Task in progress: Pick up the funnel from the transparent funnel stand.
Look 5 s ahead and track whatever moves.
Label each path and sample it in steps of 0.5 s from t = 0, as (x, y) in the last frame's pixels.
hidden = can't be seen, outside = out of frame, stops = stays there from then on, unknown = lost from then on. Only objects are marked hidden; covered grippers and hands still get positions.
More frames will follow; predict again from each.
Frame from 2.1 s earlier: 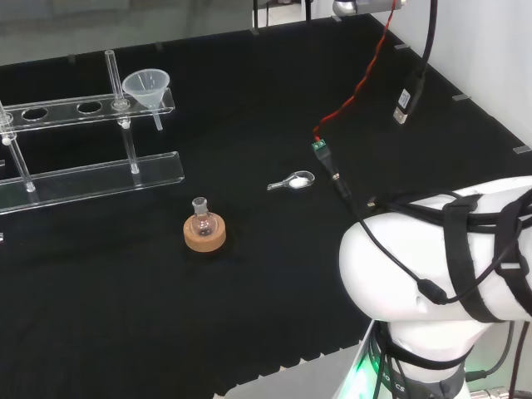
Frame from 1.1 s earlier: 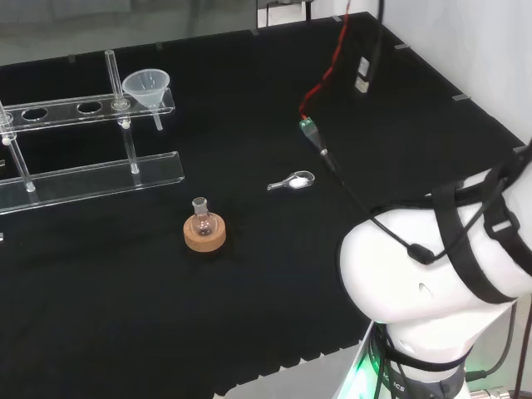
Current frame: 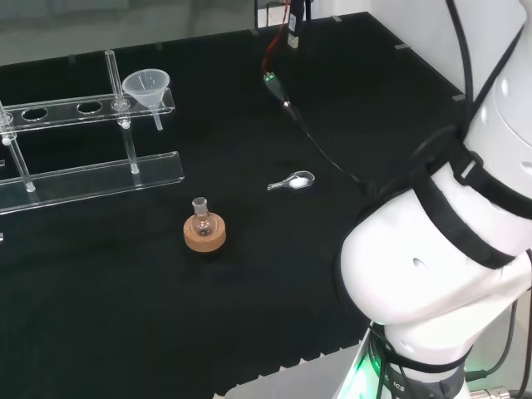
robot's hand: outside outside outside outside outside outside outside (97, 37) (109, 50) (112, 58) (118, 69)

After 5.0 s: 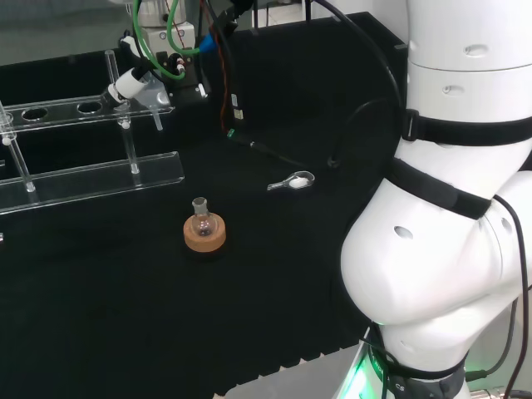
translucent plastic funnel: (148, 92) (148, 92) (148, 92) (148, 92) (148, 93) (147, 93) (147, 94) (148, 92) (149, 88) (150, 84) (146, 72)
robot's hand: (118, 69) (122, 75) (123, 74) (134, 82) (138, 86) (140, 87) (143, 88) (146, 89) (148, 85) (149, 82) (145, 70)

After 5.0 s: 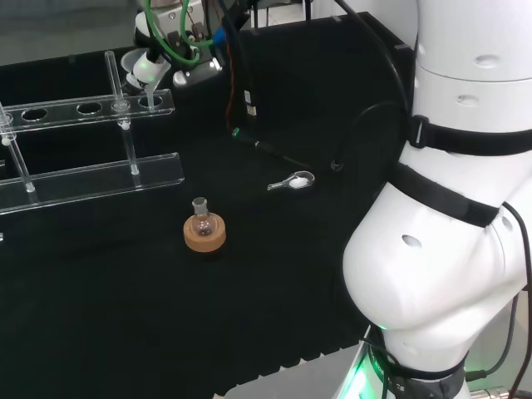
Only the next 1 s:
translucent plastic funnel: (146, 72) (148, 59) (145, 37)
robot's hand: (145, 70) (147, 56) (136, 31)

